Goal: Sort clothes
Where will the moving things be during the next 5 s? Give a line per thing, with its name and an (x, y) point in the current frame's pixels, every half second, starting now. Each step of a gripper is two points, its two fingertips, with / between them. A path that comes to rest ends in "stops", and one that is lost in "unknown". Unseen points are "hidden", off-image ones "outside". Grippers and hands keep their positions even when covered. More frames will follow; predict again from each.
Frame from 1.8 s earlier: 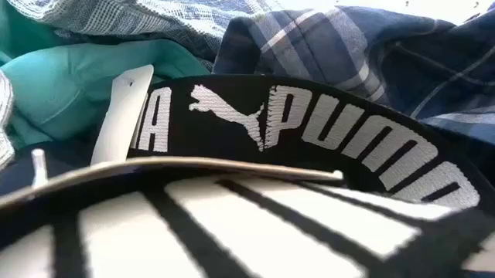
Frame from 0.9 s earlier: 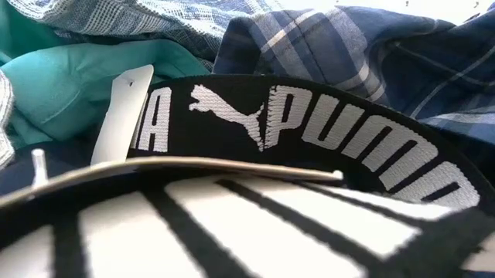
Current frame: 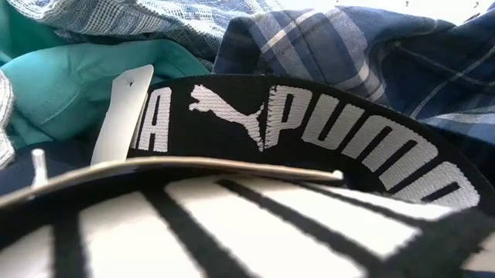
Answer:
robot gripper: outside outside outside outside outside (435, 64)/(455, 68) (428, 62)/(451, 66) (438, 78)/(461, 82) (444, 84)/(463, 87) (451, 88)/(464, 90) (446, 72)/(453, 74)

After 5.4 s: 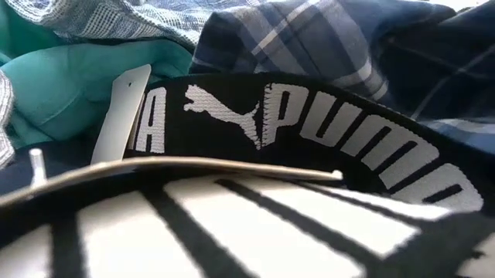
navy plaid garment: (365, 74) (341, 61) (318, 48) (294, 35) (280, 25) hidden hidden hidden hidden hidden hidden
light blue checked garment: (174, 29) (179, 32) (184, 34) (189, 37) (195, 37) (206, 39) stops
robot gripper: (433, 54)/(438, 56) outside outside outside outside outside (240, 58)/(247, 62) (232, 77)/(240, 81) (234, 78)/(241, 82) (280, 81)/(290, 84) (348, 93)/(360, 97)

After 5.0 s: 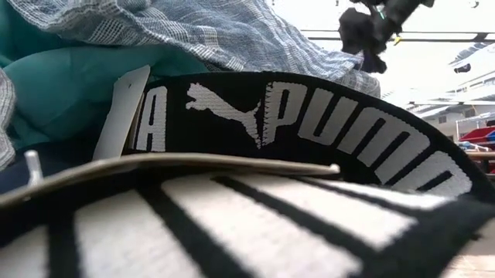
robot gripper: (348, 93)/(360, 97) (344, 106)/(354, 110) (325, 104)/(333, 108) (297, 93)/(305, 97) (270, 82)/(278, 86) (256, 79)/(264, 83) (251, 83)/(258, 87) (255, 70)/(263, 73) (278, 36)/(284, 39) (321, 33)/(325, 36) outside

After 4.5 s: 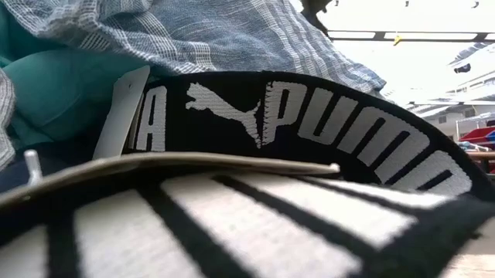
robot gripper: (326, 36)/(329, 39) outside outside outside (269, 63)/(277, 67) (275, 62)/(282, 66) (275, 47)/(282, 51) (280, 30)/(288, 33) (315, 15)/(321, 17) (343, 46)/(352, 49) (303, 98)/(316, 102)

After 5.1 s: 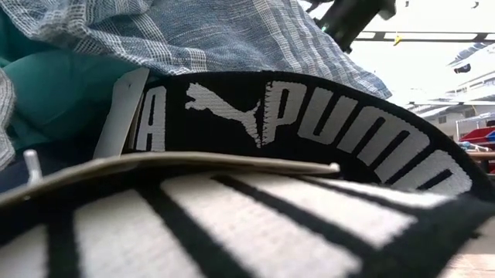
robot gripper: (294, 100)/(306, 104) (267, 66)/(275, 69) outside (278, 66)/(286, 69) (291, 75)/(298, 79) (304, 86)/(312, 89) (316, 83)/(324, 85) (329, 58)/(335, 59) (346, 34)/(351, 35) (353, 24)/(358, 26) outside

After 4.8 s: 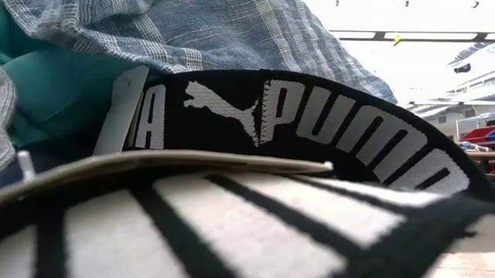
robot gripper: outside outside (382, 67)/(392, 76) (349, 62)/(359, 69) (307, 54)/(318, 60) (287, 56)/(297, 60) (295, 57)/(302, 59) (298, 35)/(303, 37) (312, 8)/(316, 9) (290, 39)/(298, 42) (290, 51)/(298, 55)

